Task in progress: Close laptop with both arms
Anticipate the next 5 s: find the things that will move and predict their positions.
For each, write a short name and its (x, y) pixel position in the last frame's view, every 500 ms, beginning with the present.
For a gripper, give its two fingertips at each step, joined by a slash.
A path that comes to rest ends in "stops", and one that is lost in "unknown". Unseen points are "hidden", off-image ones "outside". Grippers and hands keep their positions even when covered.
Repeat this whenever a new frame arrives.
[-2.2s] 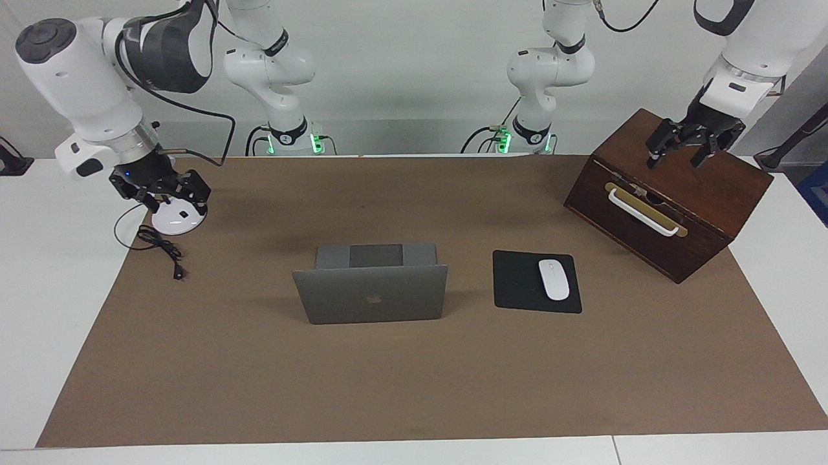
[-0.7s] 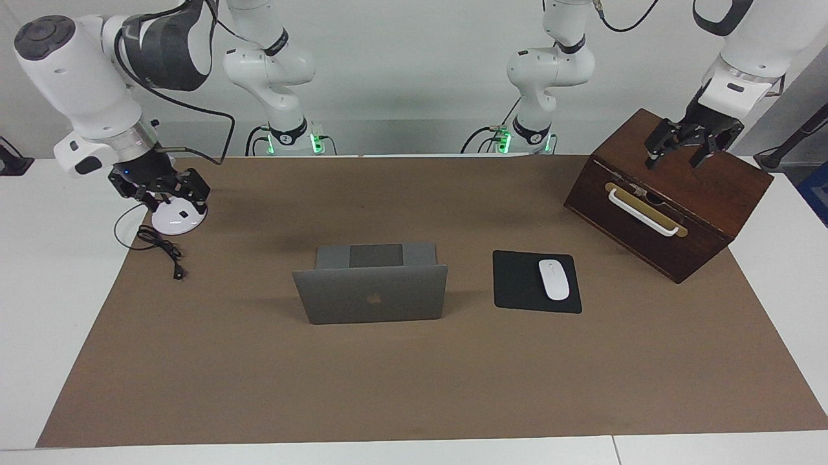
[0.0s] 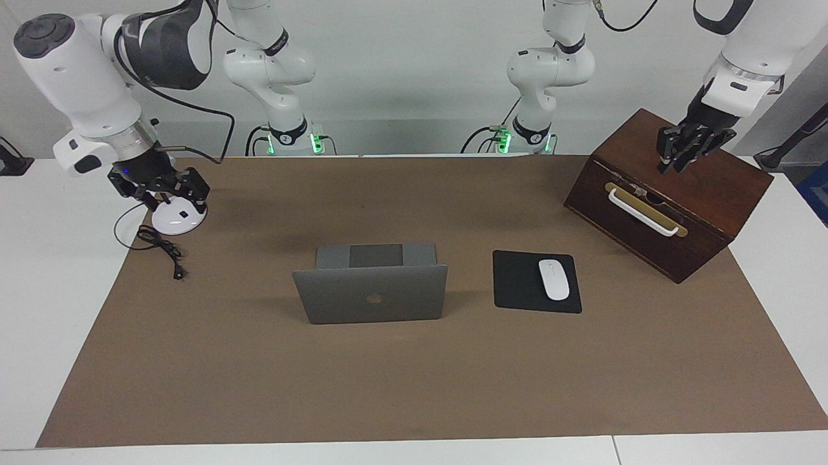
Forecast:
robot's left gripper: (663, 169)/(679, 168) (677, 173)/(677, 173) (682, 187)/(682, 187) (642, 204)/(642, 204) (592, 208)/(592, 208) (546, 214)/(546, 214) (504, 222)/(504, 222) (471, 236)/(471, 236) (449, 236)/(449, 236) (434, 241)/(435, 241) (430, 250)/(430, 250)
robot's right gripper: (156, 209)/(201, 211) (156, 209)/(201, 211) (156, 209)/(201, 211) (156, 209)/(201, 211) (149, 216)/(195, 217) (143, 228)/(189, 229) (139, 241)/(185, 240) (166, 261)/(177, 260) (215, 265)/(216, 265) (273, 284)/(274, 283) (355, 266)/(355, 266)

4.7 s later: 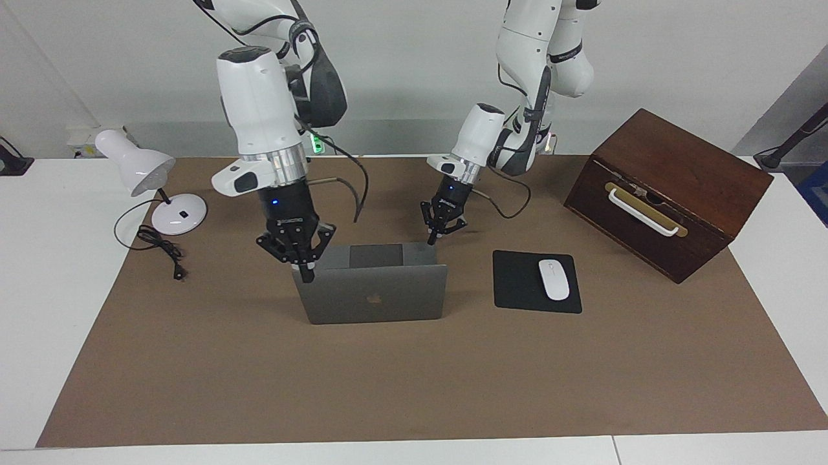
robot's right gripper: (309, 280)/(310, 280) (369, 269)/(369, 269) (374, 288)/(374, 288) (369, 286)/(369, 286) (368, 282)/(369, 282) (374, 272)/(375, 272) (377, 259)/(377, 259) (376, 251)/(376, 250) (375, 245)/(375, 245) stops

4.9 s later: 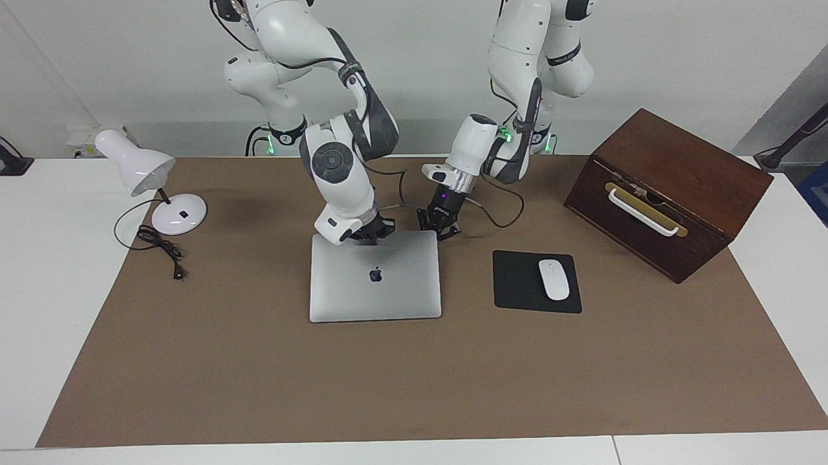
robot's left gripper: (426, 251)/(426, 251) (426, 251)/(426, 251) (426, 251)/(426, 251) (426, 251)/(426, 251) (427, 252)/(428, 252) (431, 253)/(431, 254) (434, 241)/(434, 241) (454, 208)/(454, 208) (508, 164)/(508, 164) (583, 150)/(583, 150) (650, 144)/(650, 144)
robot's right gripper: (374, 242)/(374, 242) (375, 243)/(375, 243) (356, 248)/(356, 248) (297, 242)/(298, 242) (248, 216)/(270, 215) (193, 199)/(240, 200) (172, 177)/(219, 180) stops

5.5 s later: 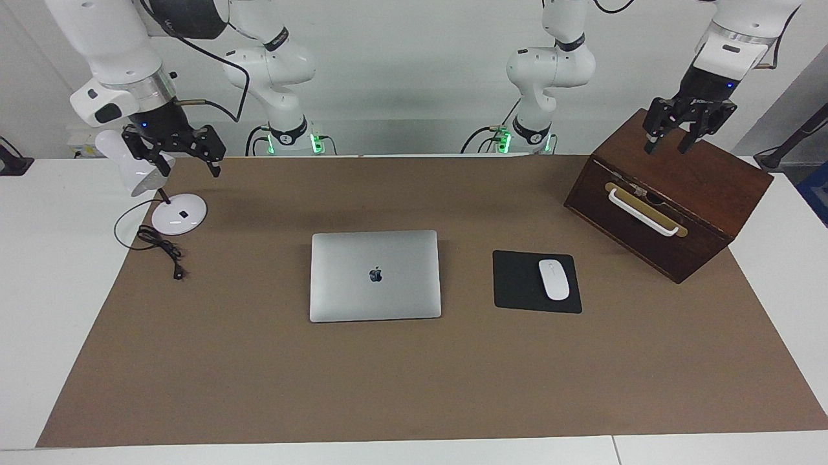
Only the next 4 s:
robot's left gripper: (652, 151)/(682, 150) (646, 171)/(686, 169) (641, 176)/(681, 173) (637, 174)/(677, 172) (640, 173)/(680, 171) (635, 169)/(675, 166) stops

